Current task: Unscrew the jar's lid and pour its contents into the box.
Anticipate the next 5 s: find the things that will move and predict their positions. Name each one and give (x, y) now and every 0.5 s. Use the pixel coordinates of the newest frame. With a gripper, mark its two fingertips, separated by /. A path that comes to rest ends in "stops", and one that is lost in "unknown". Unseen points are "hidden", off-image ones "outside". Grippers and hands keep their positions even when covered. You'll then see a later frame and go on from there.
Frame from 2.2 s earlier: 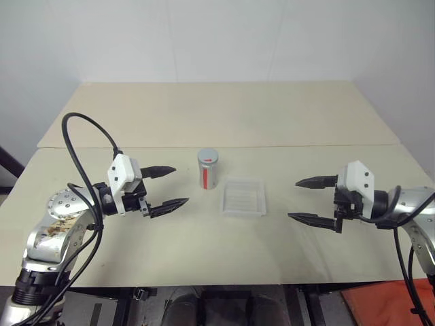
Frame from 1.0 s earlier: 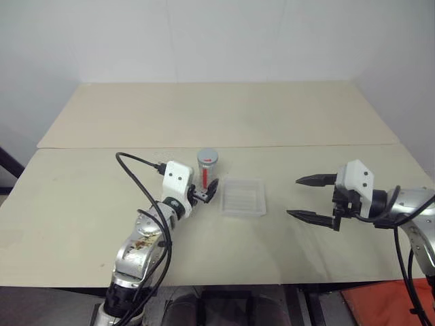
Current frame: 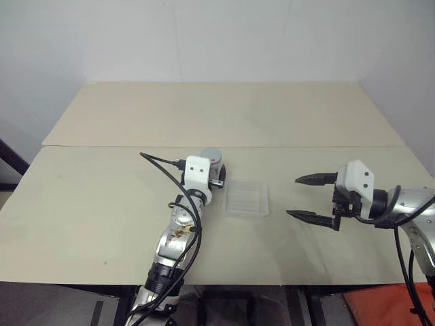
silver jar with red stripe: (211, 170) (204, 162) (191, 153) (211, 158) (217, 159) (215, 170) (211, 177) (203, 164) (209, 161) stops
gray lid with red arrow: (211, 156) (203, 148) (188, 136) (209, 140) (216, 141) (216, 153) (212, 161) (202, 148) (208, 143) stops
left gripper: (196, 162)/(224, 164) (192, 151)/(215, 154) (186, 140)/(204, 149) (215, 142)/(223, 160) (223, 143)/(230, 163) (225, 155)/(228, 176) (223, 164)/(224, 186) (210, 150)/(217, 170) (215, 146)/(224, 166) stops
right gripper: (294, 181)/(285, 211) (289, 170)/(279, 202) (263, 137)/(252, 170) (218, 125)/(204, 153) (208, 128)/(196, 149) (202, 143)/(202, 165) (201, 151)/(210, 177) (218, 126)/(211, 156) (200, 125)/(185, 152) (207, 122)/(192, 150) (213, 119)/(198, 148)

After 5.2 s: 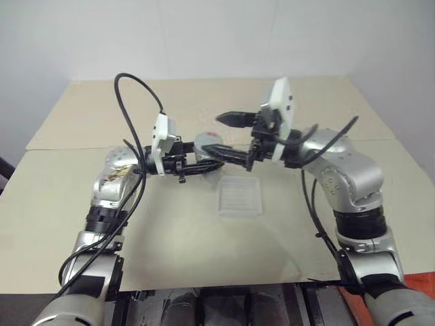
silver jar with red stripe: (209, 160) (210, 158) (198, 162) (204, 160) (208, 158) (208, 159) (203, 159) (196, 156) (214, 142) (238, 131) (250, 149)
gray lid with red arrow: (208, 143) (209, 141) (196, 144) (203, 142) (207, 141) (207, 141) (244, 146) (290, 162) (301, 183) (303, 192) (303, 195)
left gripper: (215, 144)/(224, 164) (214, 143)/(223, 163) (203, 146)/(212, 166) (209, 144)/(218, 164) (213, 143)/(222, 162) (213, 143)/(222, 162) (208, 144)/(217, 163) (200, 142)/(211, 161) (221, 136)/(231, 147) (250, 135)/(257, 137) (261, 154)/(267, 157)
right gripper: (215, 118)/(201, 147) (205, 123)/(191, 150) (238, 120)/(223, 143) (224, 119)/(210, 147) (209, 123)/(198, 151) (205, 127)/(195, 150) (243, 137)/(232, 152) (292, 155)/(278, 164) (300, 170)/(287, 182) (296, 172)/(285, 189) (294, 169)/(284, 187)

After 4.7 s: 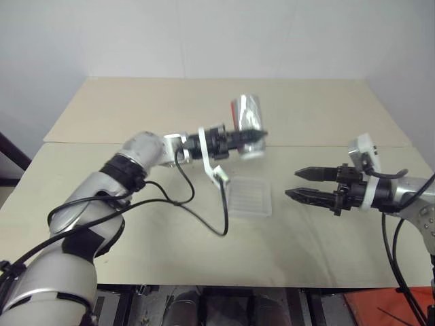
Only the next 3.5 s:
silver jar with red stripe: (248, 127) (251, 163) (219, 140) (186, 150) (188, 168) stops
small brown piece: hidden (243, 195) (238, 190) stops
left gripper: (262, 134)/(268, 132) (261, 168)/(266, 173) (223, 138)/(234, 139) (176, 139)/(197, 142) (176, 156)/(198, 163) (165, 160)/(185, 180) (154, 161)/(166, 192) (155, 162)/(164, 196)
right gripper: (294, 173)/(285, 192) (294, 166)/(284, 184) (292, 167)/(282, 186) (289, 170)/(279, 188) (289, 169)/(278, 188) (290, 168)/(279, 189) (299, 169)/(289, 192) (305, 170)/(294, 194)

